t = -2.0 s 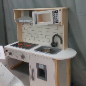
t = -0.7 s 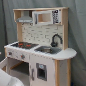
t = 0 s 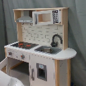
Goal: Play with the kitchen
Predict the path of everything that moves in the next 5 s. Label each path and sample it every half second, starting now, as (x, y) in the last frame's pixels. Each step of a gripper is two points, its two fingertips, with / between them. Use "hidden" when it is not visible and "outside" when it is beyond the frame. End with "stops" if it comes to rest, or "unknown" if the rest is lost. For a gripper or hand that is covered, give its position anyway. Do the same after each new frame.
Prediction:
white robot gripper: outside outside (3, 48)/(7, 51) (7, 49)/(11, 52) (10, 50)/(14, 53) (13, 52)/(18, 55) (16, 53)/(21, 56) (17, 54)/(23, 56) (18, 54)/(24, 56) (18, 55)/(24, 57) (18, 56)/(24, 58)

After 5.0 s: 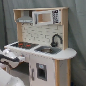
white robot gripper: (18, 56)/(24, 58) (18, 56)/(25, 58) (18, 57)/(25, 59) (19, 57)/(25, 59) (19, 57)/(26, 59) (19, 56)/(25, 58) (19, 56)/(25, 58) (20, 56)/(25, 57) (21, 56)/(24, 57) (21, 55)/(24, 57) (21, 55)/(24, 58)

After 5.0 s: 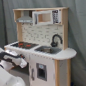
white robot gripper: (21, 55)/(24, 58) (22, 55)/(24, 58) (22, 55)/(24, 58) (22, 54)/(24, 58) (22, 54)/(23, 59) (23, 54)/(23, 59) (22, 54)/(23, 60) (15, 53)/(17, 60) (12, 53)/(14, 61) (11, 53)/(13, 62) (11, 54)/(13, 62)

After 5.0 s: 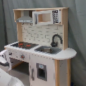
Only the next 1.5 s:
white robot gripper: (11, 54)/(13, 62) (11, 55)/(13, 64) (11, 56)/(13, 65) (8, 58)/(11, 67)

